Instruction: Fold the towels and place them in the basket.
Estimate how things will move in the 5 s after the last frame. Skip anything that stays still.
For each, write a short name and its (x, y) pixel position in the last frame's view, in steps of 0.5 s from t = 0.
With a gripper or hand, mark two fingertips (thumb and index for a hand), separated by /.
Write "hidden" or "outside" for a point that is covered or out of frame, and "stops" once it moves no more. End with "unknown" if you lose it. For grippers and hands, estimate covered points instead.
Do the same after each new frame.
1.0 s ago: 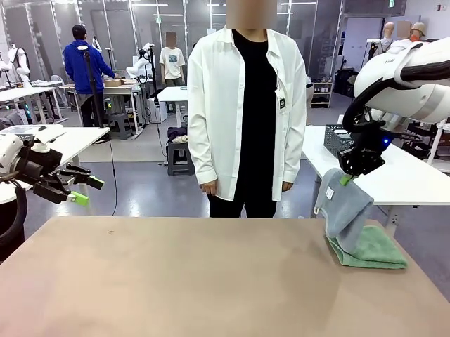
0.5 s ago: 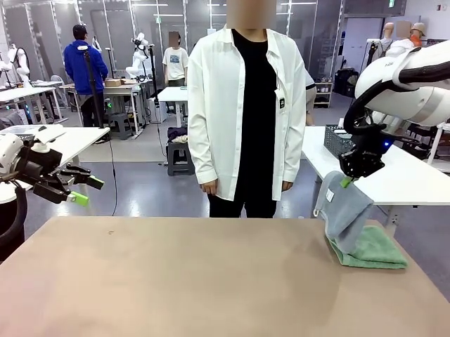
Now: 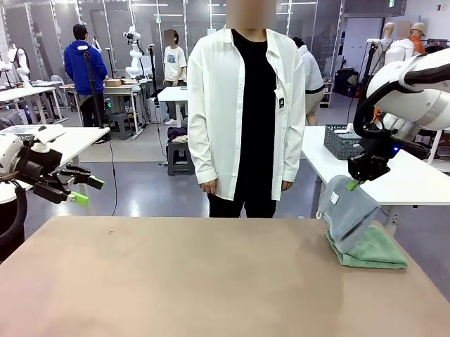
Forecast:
gray-blue towel: (349, 213) (361, 222) (367, 230) (368, 232) (368, 237) (368, 239) (368, 239) (368, 239) (368, 239) (368, 239) (367, 231)
hand on the left: (216, 191)/(213, 194) (215, 191)/(212, 194) (214, 191)/(212, 194) (211, 192)/(209, 195) (207, 194)/(204, 198) (199, 196)/(196, 200) (187, 198)/(185, 202) (186, 198)/(184, 202) (201, 195)/(198, 199) (215, 192)/(212, 196) (231, 191)/(227, 195)
hand on the right: (282, 188)/(283, 191) (281, 188)/(283, 191) (281, 187)/(282, 190) (278, 188)/(279, 191) (275, 189)/(276, 192) (268, 189)/(270, 192) (261, 191)/(263, 194) (267, 193)/(273, 197) (307, 208)/(318, 212) (346, 222)/(363, 227) (375, 225)/(396, 230)
robot's right gripper: (352, 189)/(351, 189) (368, 203)/(367, 203) (379, 217)/(376, 215) (385, 218)/(375, 211) (406, 202)/(388, 193) (411, 144)/(382, 135) (425, 104)/(387, 96) stops

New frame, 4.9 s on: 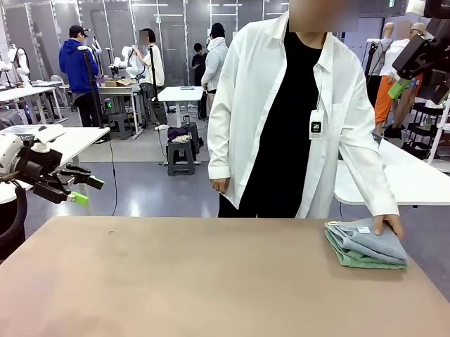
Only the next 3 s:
gray-blue towel: (368, 239) (363, 198) (358, 157) (352, 115) (358, 131) (355, 138) (355, 138)
green towel: (366, 248) (361, 208) (356, 168) (351, 128) (355, 141) (354, 147) (354, 147)
hand on the left: (227, 190)/(224, 194) (245, 195)/(241, 198) (263, 200)/(258, 203) (281, 205)/(276, 207) (301, 188)/(296, 193) (307, 190)/(302, 194) (307, 192)/(301, 197)
hand on the right: (378, 234)/(399, 239) (367, 191)/(382, 196) (357, 149)/(365, 154) (346, 106)/(347, 112) (349, 130)/(354, 129) (340, 132)/(346, 131) (314, 134)/(311, 136)

